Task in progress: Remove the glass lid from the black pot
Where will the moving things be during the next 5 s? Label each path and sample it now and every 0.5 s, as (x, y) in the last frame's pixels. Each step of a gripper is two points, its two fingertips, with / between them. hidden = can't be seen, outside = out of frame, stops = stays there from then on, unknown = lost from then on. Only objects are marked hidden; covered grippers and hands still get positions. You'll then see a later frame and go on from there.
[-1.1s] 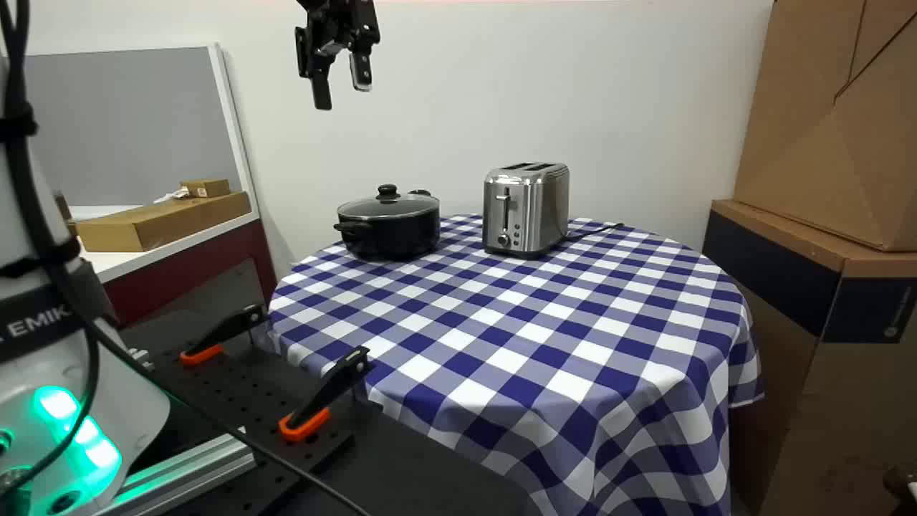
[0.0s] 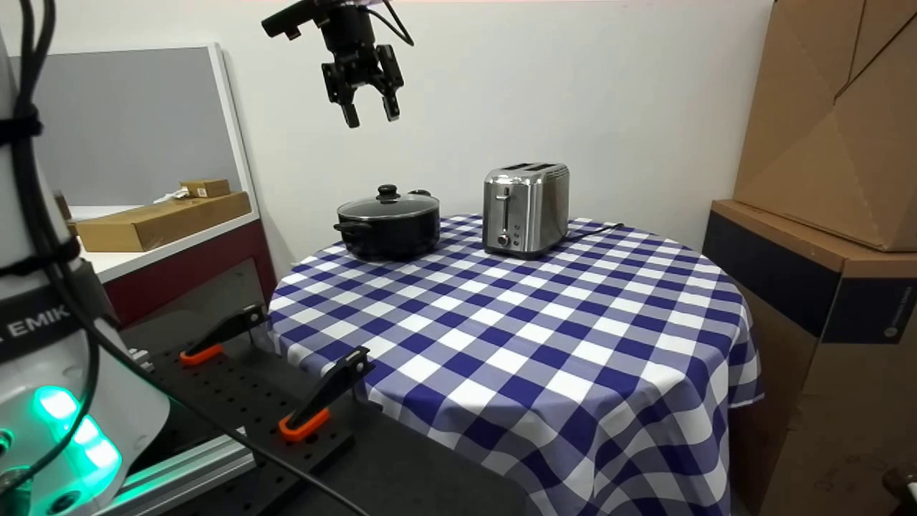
gripper: (395, 121)/(359, 128) (406, 137)/(372, 143) (398, 157)/(365, 161) (398, 165)/(366, 171) (408, 175)/(378, 182) (409, 179)/(379, 187) (407, 180)/(378, 187) (396, 186)/(380, 190) (386, 184)/(385, 185) (398, 182)/(384, 185) (407, 183)/(378, 190)

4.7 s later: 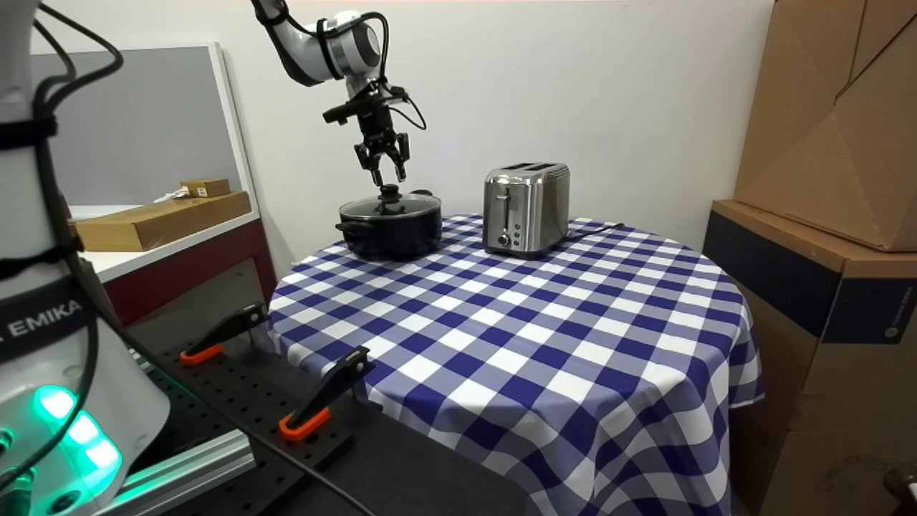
glass lid with black knob: (390, 205) (390, 205) (390, 204) (390, 200) (398, 173) (423, 157) (517, 187) (554, 252) (548, 307) (542, 313) (535, 312)
gripper: (402, 182)/(383, 186) (407, 187)/(379, 193) (398, 191)/(383, 194) (396, 188)/(380, 190) (383, 146)/(367, 149) (424, 133)/(408, 137) (518, 158)/(501, 163) (556, 225)/(537, 226) (552, 286)/(532, 284) (533, 292)/(514, 291) (518, 293)/(485, 289)

